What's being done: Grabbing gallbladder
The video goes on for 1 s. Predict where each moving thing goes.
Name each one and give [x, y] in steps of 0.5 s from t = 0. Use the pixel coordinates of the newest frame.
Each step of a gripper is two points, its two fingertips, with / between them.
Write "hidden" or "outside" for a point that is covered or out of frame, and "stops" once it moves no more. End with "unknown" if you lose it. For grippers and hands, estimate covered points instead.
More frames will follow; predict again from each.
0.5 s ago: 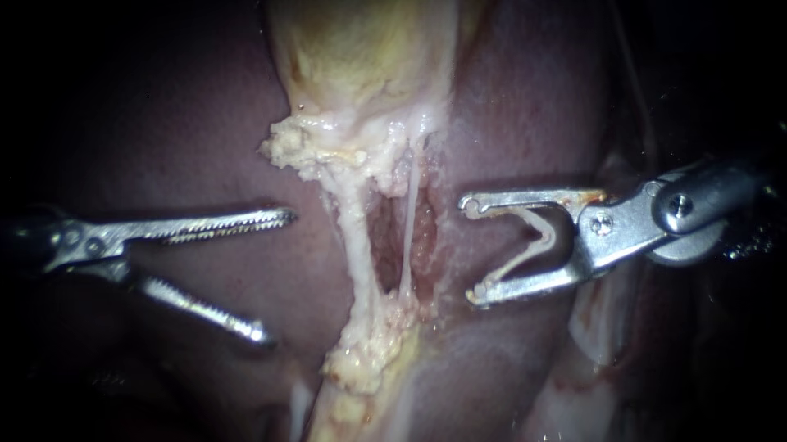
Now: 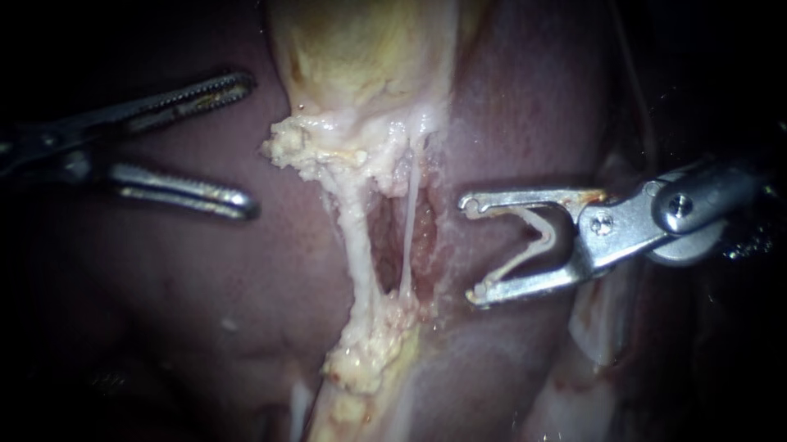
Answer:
yellowish gallbladder: [362, 76] [370, 74] [379, 77]
left gripper: [251, 80]/[253, 209] [319, 84]/[331, 160] [327, 114]/[337, 129]

